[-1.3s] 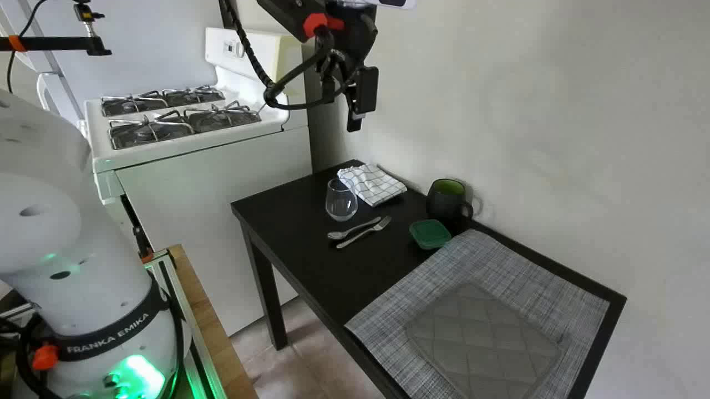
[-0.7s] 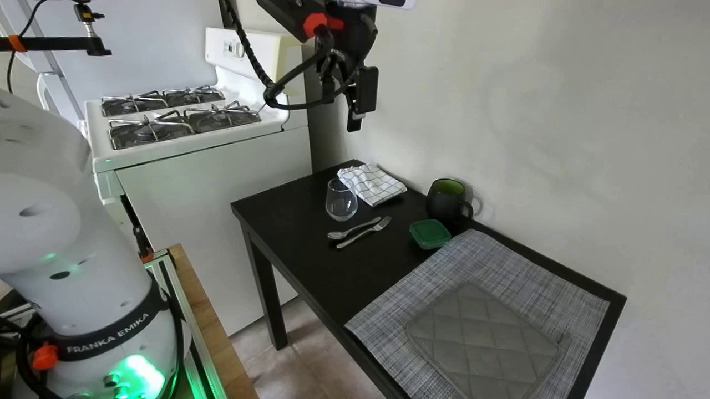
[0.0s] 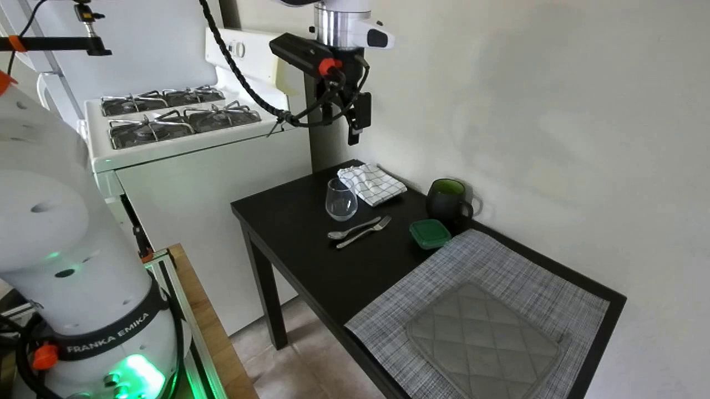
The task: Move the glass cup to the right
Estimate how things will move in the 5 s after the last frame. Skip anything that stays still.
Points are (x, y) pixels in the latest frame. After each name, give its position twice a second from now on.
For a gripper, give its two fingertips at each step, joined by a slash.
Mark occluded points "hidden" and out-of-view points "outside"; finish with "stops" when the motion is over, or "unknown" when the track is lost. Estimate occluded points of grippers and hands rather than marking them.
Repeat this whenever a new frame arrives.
clear glass cup: (341, 199) (341, 199) (341, 199) (341, 199) (341, 199) (341, 199) (336, 198) (336, 197) (342, 196) (357, 202) (374, 216)
gripper: (354, 144)/(329, 127) (348, 167)/(324, 153) (358, 183)/(335, 170) (360, 191)/(339, 177) (358, 195)/(341, 183) (352, 198)/(343, 190) (347, 198)/(346, 197) (347, 197)/(346, 197) (352, 190)/(351, 190) (369, 196)/(368, 195) (390, 209)/(389, 209)

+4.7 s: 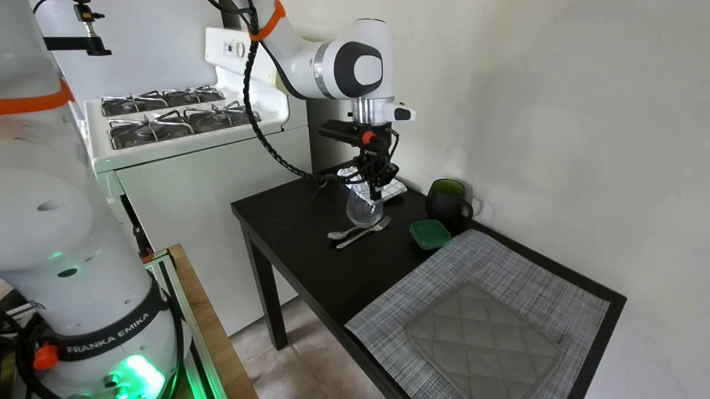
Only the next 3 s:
clear glass cup: (364, 206) (379, 221) (376, 230) stops
gripper: (377, 199)/(376, 199) (393, 213)/(392, 213) (388, 227)/(387, 226) (390, 230)/(389, 229) (396, 233)/(386, 227) (409, 220)/(384, 208) (412, 184)/(385, 174)

